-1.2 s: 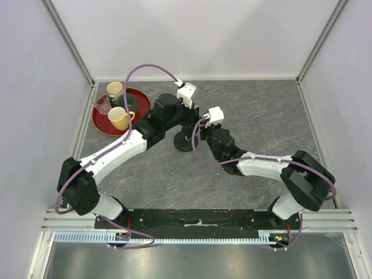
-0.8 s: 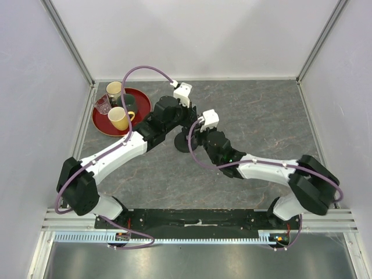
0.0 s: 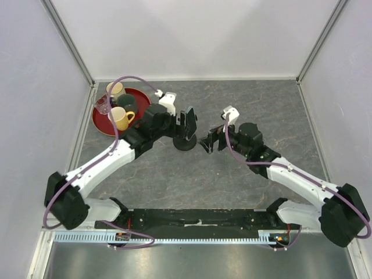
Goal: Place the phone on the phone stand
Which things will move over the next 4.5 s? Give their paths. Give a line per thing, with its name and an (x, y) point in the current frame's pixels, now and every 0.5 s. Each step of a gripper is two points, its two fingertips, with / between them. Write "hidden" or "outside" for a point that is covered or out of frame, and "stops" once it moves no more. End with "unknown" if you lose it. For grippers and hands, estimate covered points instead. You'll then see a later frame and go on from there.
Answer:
black phone: (191, 123) (188, 117) (188, 116) (186, 117) (189, 115) (203, 105) hidden hidden hidden (310, 124)
black phone stand with round base: (185, 136) (185, 135) (185, 135) (185, 135) (188, 132) (226, 126) (292, 140) (298, 142) stops
robot's left gripper: (173, 123)/(189, 127) (147, 137)/(164, 143) (146, 144)/(161, 149) (149, 144)/(164, 150) (149, 144)/(164, 150) (149, 145)/(164, 150) (150, 146)/(165, 151) (151, 146)/(166, 152) stops
robot's right gripper: (199, 140)/(213, 130) (185, 125)/(195, 109) (182, 124)/(193, 109) (180, 122)/(190, 109) (180, 119)/(192, 107) (227, 97)/(245, 101) (304, 109)/(317, 123) (322, 115)/(331, 132) (308, 106)/(323, 123) (229, 88)/(250, 84)

